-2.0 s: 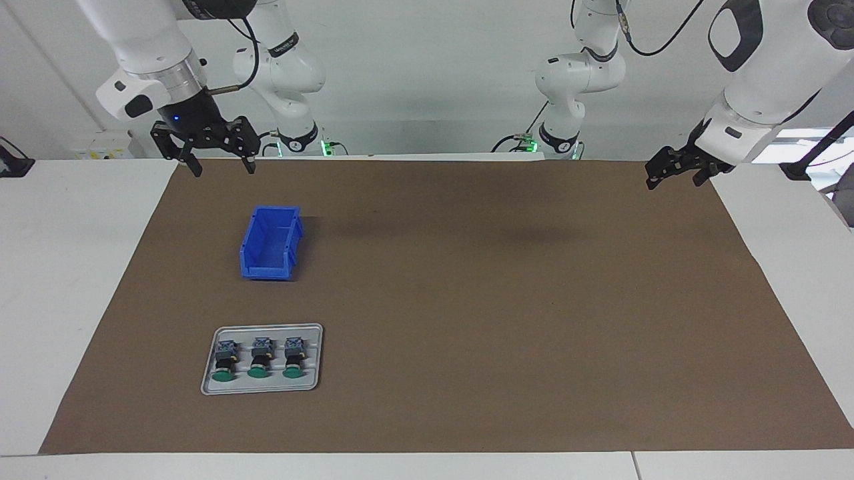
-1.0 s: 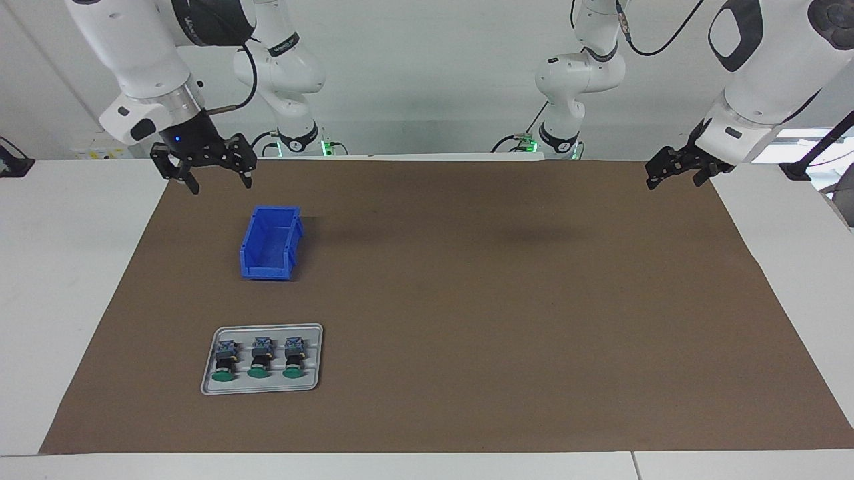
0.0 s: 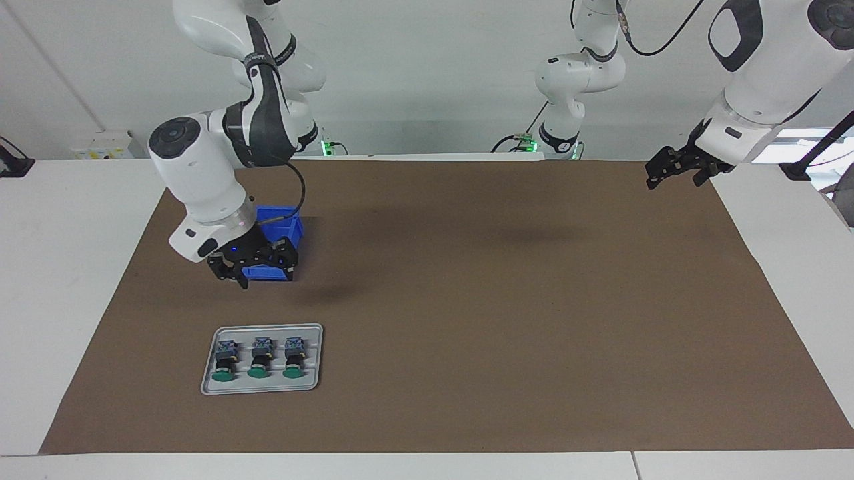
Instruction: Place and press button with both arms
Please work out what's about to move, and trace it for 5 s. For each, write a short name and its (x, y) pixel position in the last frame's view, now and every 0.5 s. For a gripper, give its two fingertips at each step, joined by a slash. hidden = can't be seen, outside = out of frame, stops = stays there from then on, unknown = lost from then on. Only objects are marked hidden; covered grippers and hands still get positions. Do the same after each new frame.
robot's right gripper: (247, 286)/(288, 278) (240, 307)/(280, 298) (241, 337)/(283, 327) (266, 339)/(304, 331) (256, 341)/(294, 335) (265, 357)/(304, 350) (271, 361)/(309, 355) (266, 362)/(304, 355) (272, 362)/(309, 355) (281, 362)/(302, 358) (284, 361)/(302, 357)

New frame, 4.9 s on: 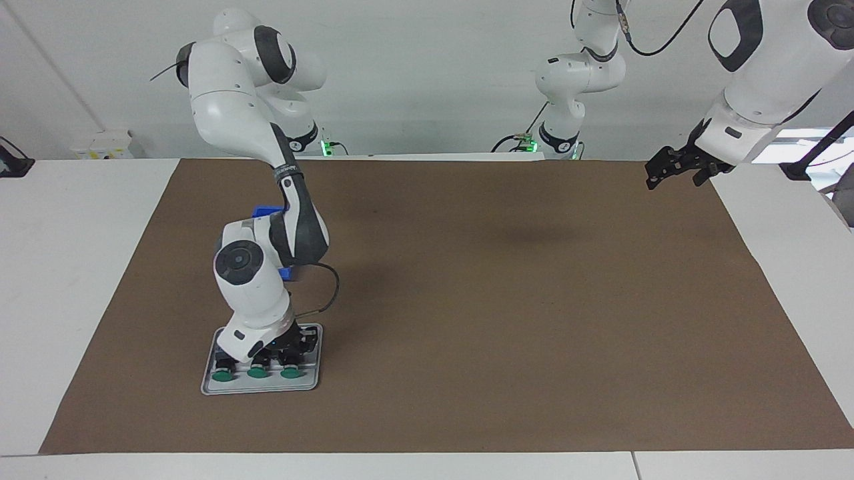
green push button: (291, 357) (279, 335) (289, 312) (343, 296) (392, 290) (405, 280) (423, 268) (424, 269) (421, 267) stops
robot's right gripper: (283, 361)/(301, 358) (269, 342)/(287, 342) (281, 309)/(295, 318) (338, 290)/(347, 304) (390, 284)/(395, 299) (401, 275)/(405, 290) (420, 263)/(426, 277) (420, 263)/(424, 277) (418, 261)/(422, 275) (412, 257)/(419, 281) (390, 260)/(406, 288)

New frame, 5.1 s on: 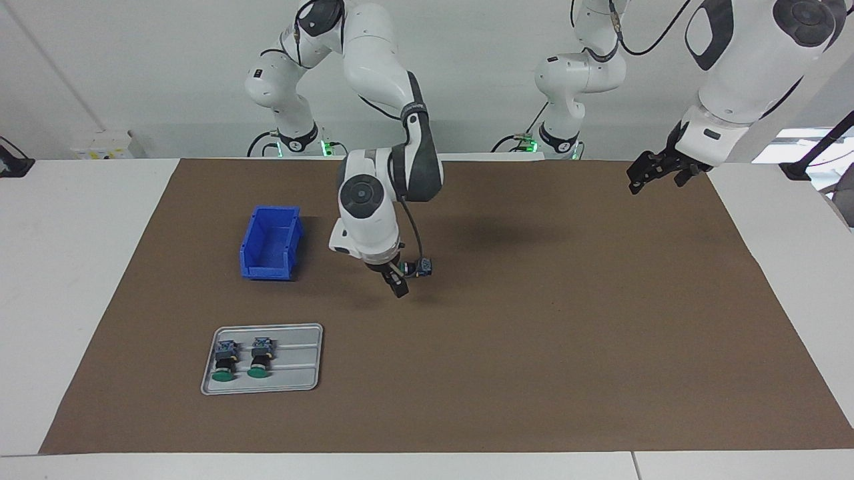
green push button: (415, 268) (415, 268) (415, 268) (415, 268) (415, 268) (416, 268) (416, 268) (422, 270) (427, 272) (443, 265) (461, 256)
robot's left gripper: (636, 190)/(679, 182) (604, 196)/(632, 171) (546, 217)/(550, 184) (476, 250)/(473, 217) (423, 275)/(420, 242) (411, 277)/(408, 246) (410, 281)/(406, 252) (408, 275)/(406, 265) (415, 280)/(413, 269) (441, 273)/(438, 261) (480, 262)/(478, 249)
robot's right gripper: (380, 264)/(398, 291) (322, 255)/(349, 278) (258, 236)/(293, 251) (182, 207)/(224, 212) (157, 187)/(202, 186) (157, 187)/(202, 186) (153, 184)/(199, 183) stops

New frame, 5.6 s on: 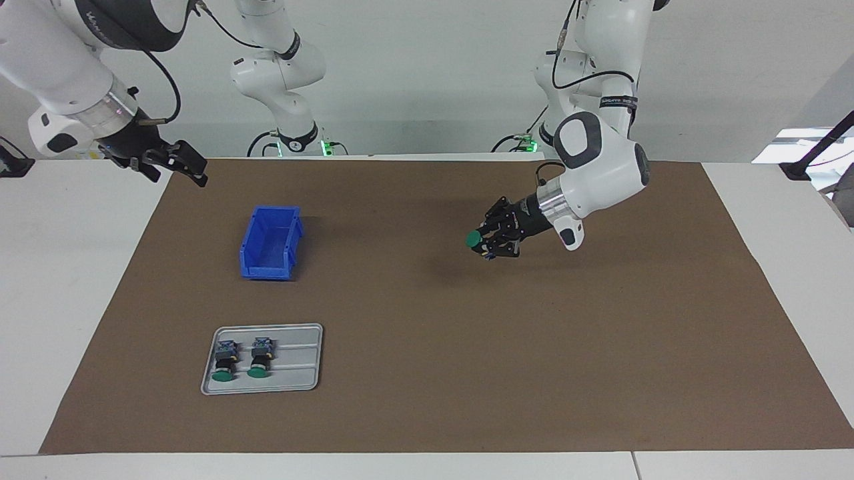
green push button: (482, 245) (476, 246) (471, 246) (466, 248) (461, 254) (456, 260) (454, 264) stops
robot's left gripper: (475, 250)/(475, 238) (478, 249)/(476, 238) (467, 249)/(465, 238) (462, 252)/(458, 240) (454, 258)/(451, 247) (451, 262)/(448, 252) (453, 266)/(450, 256) (453, 267)/(450, 257) (464, 279)/(456, 251) (470, 278)/(463, 250) (503, 270)/(500, 244)
robot's right gripper: (159, 178)/(203, 182) (160, 177)/(204, 182) (160, 177)/(204, 182) (162, 175)/(205, 181) (164, 174)/(206, 180) (164, 174)/(206, 180) (168, 165)/(211, 172) (174, 148)/(217, 155) stops

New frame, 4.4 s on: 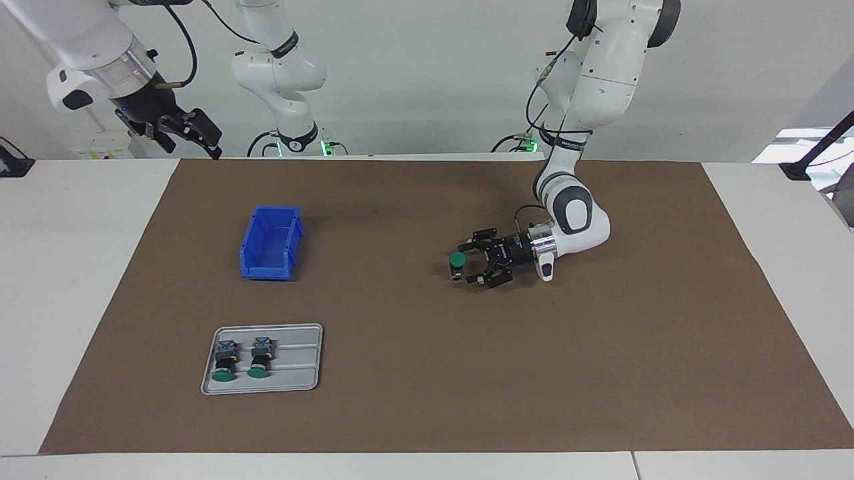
robot's left gripper: (468, 280)/(460, 251) (486, 272)/(483, 246) (524, 267)/(528, 245) (528, 257)/(541, 238) (499, 246)/(522, 230) (477, 239)/(506, 222) (468, 233)/(492, 223) (463, 239)/(465, 238) (455, 247)/(455, 247) (458, 257)/(459, 257) (458, 258)/(459, 258)

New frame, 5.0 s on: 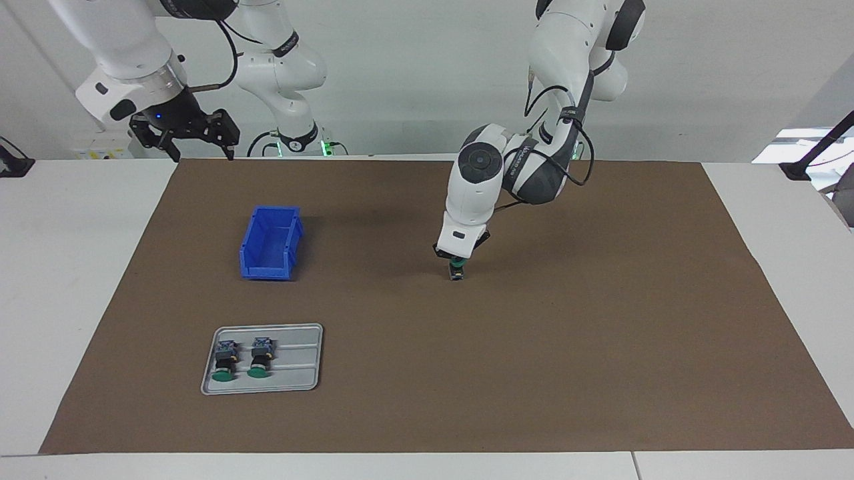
robot's left gripper: (458, 258)/(458, 258) (457, 260)/(457, 260) (456, 256)/(456, 256) (462, 257)/(463, 257) (499, 249)/(517, 239) (598, 224)/(633, 206) (663, 186)/(703, 176) stops
robot's right gripper: (180, 157)/(230, 156) (178, 157)/(228, 156) (175, 155)/(225, 154) (177, 155)/(227, 154) (185, 157)/(234, 155) (233, 180)/(280, 179) (306, 224)/(349, 225) (372, 230)/(412, 228) (407, 246)/(445, 242) (429, 258)/(466, 253) (442, 270)/(476, 266)

